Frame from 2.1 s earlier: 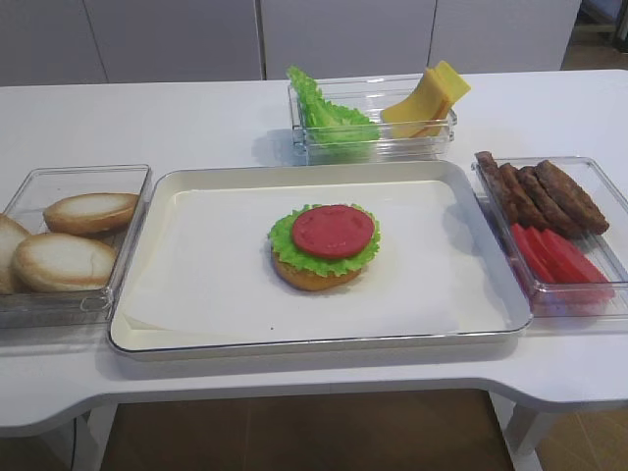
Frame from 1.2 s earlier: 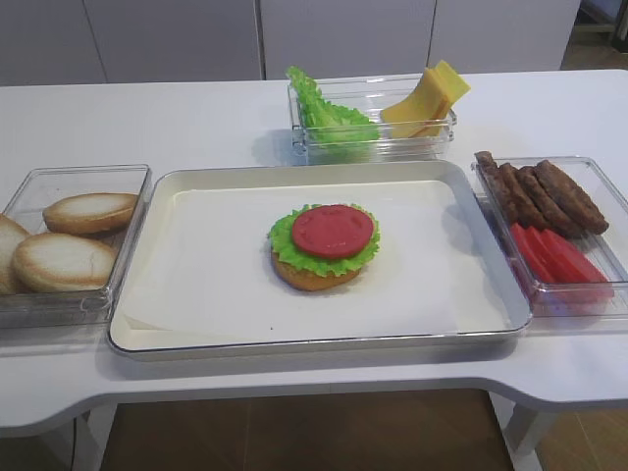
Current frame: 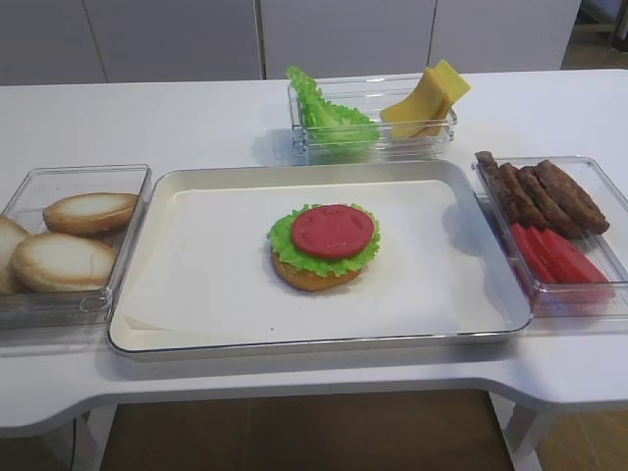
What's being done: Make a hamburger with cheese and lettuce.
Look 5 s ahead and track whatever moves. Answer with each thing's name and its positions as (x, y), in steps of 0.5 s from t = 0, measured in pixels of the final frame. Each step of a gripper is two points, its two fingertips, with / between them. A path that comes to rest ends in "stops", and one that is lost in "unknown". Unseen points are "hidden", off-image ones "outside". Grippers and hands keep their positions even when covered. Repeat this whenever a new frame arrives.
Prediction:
brown meat patty: (498, 186) (498, 186) (498, 186) (498, 186) (498, 186) (500, 186) (502, 185) (507, 163) (515, 128) (478, 125) (414, 138)
robot's right gripper: outside (502, 55)/(546, 46) (465, 136)/(492, 128) (470, 161)/(509, 146) (472, 178)/(507, 164) (483, 179)/(498, 172) (486, 177)/(498, 172) (490, 155)/(502, 150) (508, 106)/(522, 101) (469, 87)/(483, 81) (374, 100)/(388, 92)

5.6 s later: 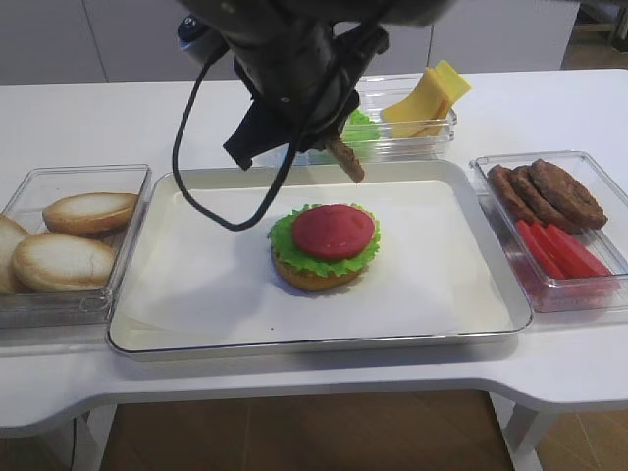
brown meat patty: (337, 153) (319, 170) (326, 192) (328, 204) (325, 212) (322, 218) (317, 222) (313, 225) stops
robot's right gripper: (317, 139)/(327, 130) (298, 158)/(306, 147) (312, 190)/(318, 179) (309, 203)/(315, 192) (306, 212)/(313, 201) (300, 225)/(313, 206) (276, 226)/(300, 196) (273, 232)/(301, 198) (288, 209)/(322, 181) (387, 159)/(425, 141) (558, 166)/(602, 161)

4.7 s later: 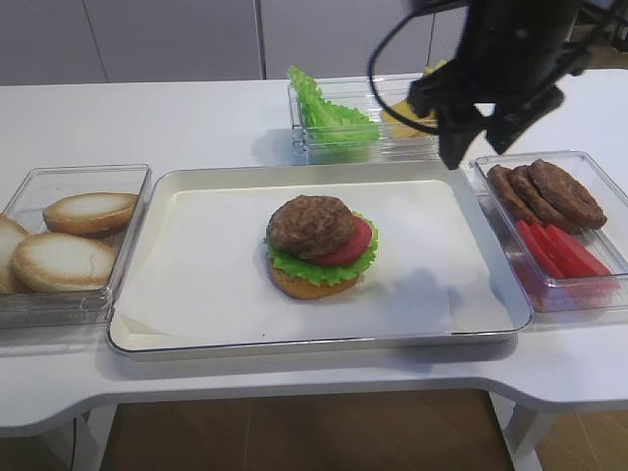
robot's right gripper: (458, 157)/(498, 144) outside outside outside stops

